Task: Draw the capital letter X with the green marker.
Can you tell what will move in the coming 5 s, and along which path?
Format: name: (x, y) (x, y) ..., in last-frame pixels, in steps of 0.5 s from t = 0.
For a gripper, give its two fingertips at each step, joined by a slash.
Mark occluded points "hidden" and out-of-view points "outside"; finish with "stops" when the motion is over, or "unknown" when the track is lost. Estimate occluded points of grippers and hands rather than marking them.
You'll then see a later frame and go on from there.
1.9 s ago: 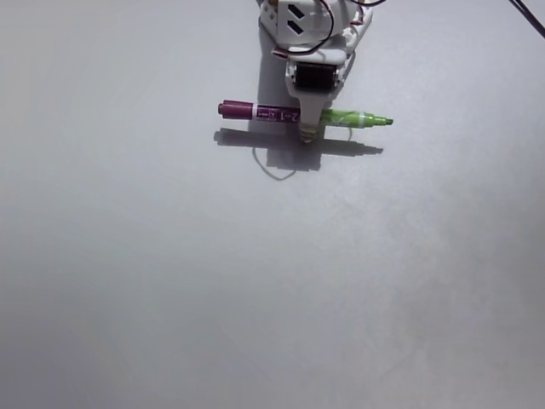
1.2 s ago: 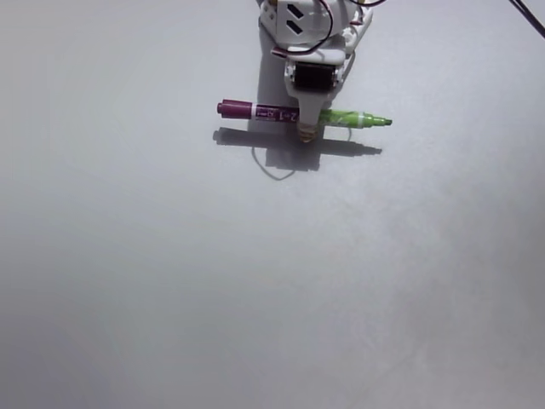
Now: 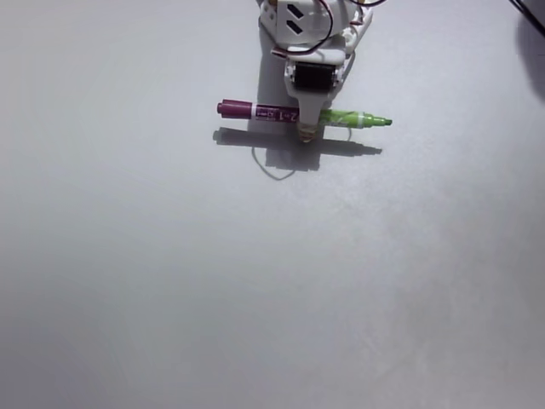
purple and green marker: (303, 115) (303, 115) (303, 115) (290, 114) (302, 106) (257, 131) (172, 180) (105, 218) (101, 240) (106, 252) (120, 251)
white robot gripper: (305, 135)/(307, 141) (305, 135)/(307, 141) (305, 135)/(307, 141) (294, 135)/(300, 140) (307, 132)/(317, 135) (252, 161)/(265, 163) (150, 211)/(167, 214) (74, 250)/(90, 253) (74, 272)/(89, 274) (80, 284)/(96, 285) (96, 282)/(112, 283)

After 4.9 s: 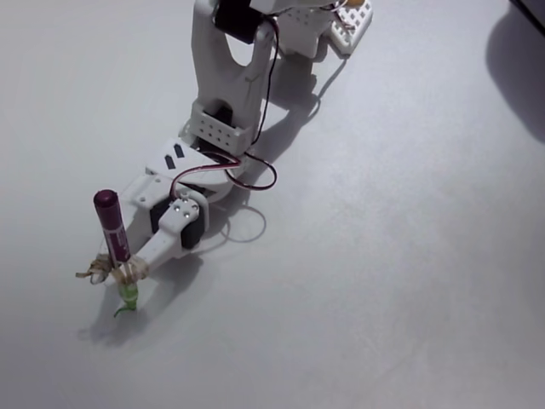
purple and green marker: (119, 250) (125, 254) (130, 258) (126, 266) (130, 270) (124, 252) (101, 222) (167, 248) (286, 212) (331, 171) (320, 139)
white robot gripper: (95, 281)/(111, 282) (100, 287)/(116, 288) (106, 292)/(122, 294) (103, 300)/(117, 302) (107, 304)/(122, 306) (99, 284)/(115, 284) (75, 251)/(89, 253) (155, 285)/(169, 284) (287, 243)/(294, 247) (337, 193)/(340, 201) (326, 157)/(328, 164)

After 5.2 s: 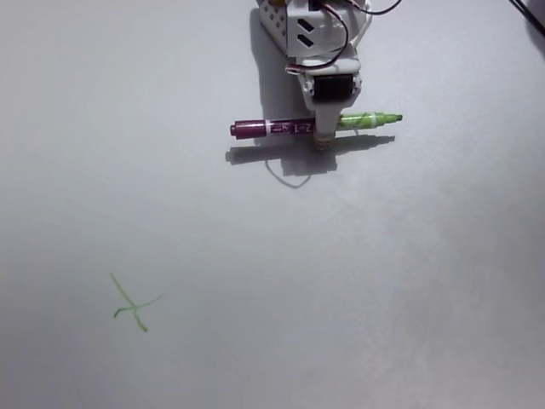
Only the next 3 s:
purple and green marker: (315, 125) (312, 120) (310, 116) stops
white robot gripper: (321, 143)/(323, 150) (317, 138)/(318, 145) stops

